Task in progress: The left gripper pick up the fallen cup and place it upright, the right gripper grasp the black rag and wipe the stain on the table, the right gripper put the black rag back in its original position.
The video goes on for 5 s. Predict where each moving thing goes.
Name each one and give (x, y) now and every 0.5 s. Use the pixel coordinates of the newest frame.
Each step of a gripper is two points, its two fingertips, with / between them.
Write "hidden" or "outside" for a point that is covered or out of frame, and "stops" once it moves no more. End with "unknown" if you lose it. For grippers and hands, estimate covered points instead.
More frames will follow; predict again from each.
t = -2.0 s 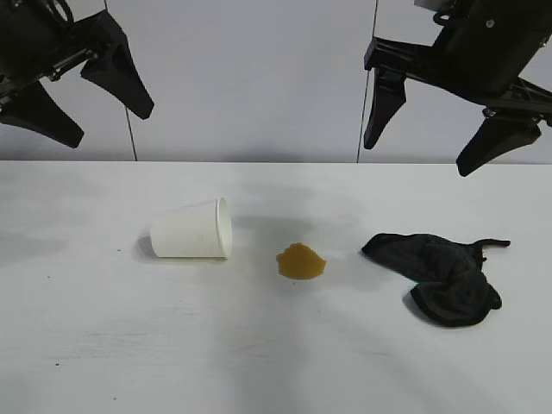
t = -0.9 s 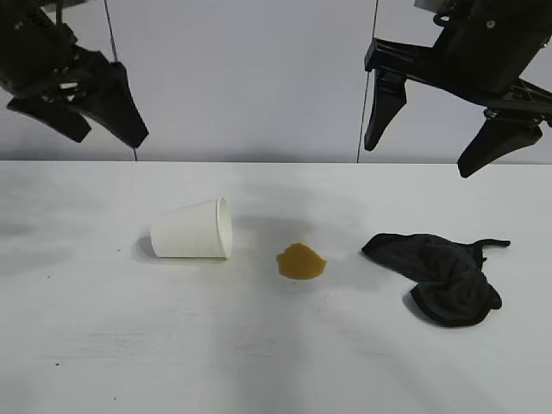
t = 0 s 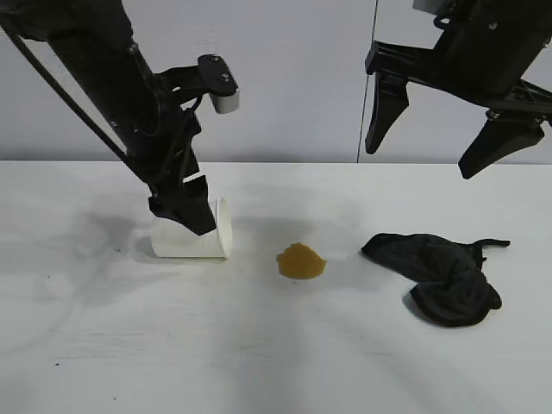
white paper cup: (192, 229) (192, 229) (194, 231) (200, 236) (216, 185) (188, 169) (209, 216) (207, 238) stops
robot's left gripper: (202, 201)/(211, 237) (210, 220)/(218, 257) (218, 245)/(224, 283) (222, 255)/(226, 283) (252, 188)/(258, 203) (219, 155)/(224, 167) (240, 206)/(243, 224) (239, 212)/(244, 237) (215, 167)/(229, 172) (158, 158)/(200, 144) (155, 163)/(199, 147)
robot's right gripper: (386, 162)/(445, 177) (388, 166)/(447, 180) (388, 167)/(448, 181) (389, 167)/(448, 181) (389, 167)/(448, 181) (389, 167)/(448, 181) (388, 167)/(448, 180) (388, 167)/(448, 180) (389, 168)/(448, 180) (415, 187)/(474, 191) (425, 259)/(479, 260)

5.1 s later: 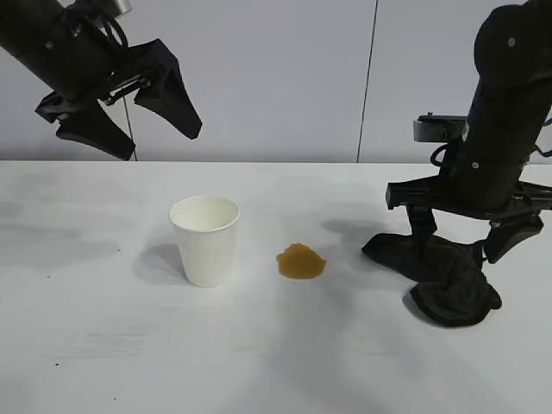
black rag: (442, 275) (405, 273) (343, 272) (298, 268) (326, 268) (319, 278) (314, 273) (368, 262) (405, 273) (433, 283) (448, 290)
robot's left gripper: (155, 163)/(199, 148) (155, 163)/(199, 148) (155, 163)/(199, 148) (155, 164)/(199, 148) (154, 165)/(197, 150) (153, 165)/(197, 151) (143, 164)/(186, 149) (142, 164)/(186, 149) (144, 163)/(188, 147) (151, 160)/(194, 141) (151, 161)/(194, 142)
robot's right gripper: (429, 265)/(477, 267) (412, 278)/(420, 279) (309, 236)/(316, 238) (284, 268)/(291, 269) (346, 257)/(353, 258) (288, 287)/(296, 287) (315, 270)/(322, 271) (372, 281)/(379, 282) (393, 286)/(401, 287) (449, 288)/(457, 289) (433, 272)/(491, 279)

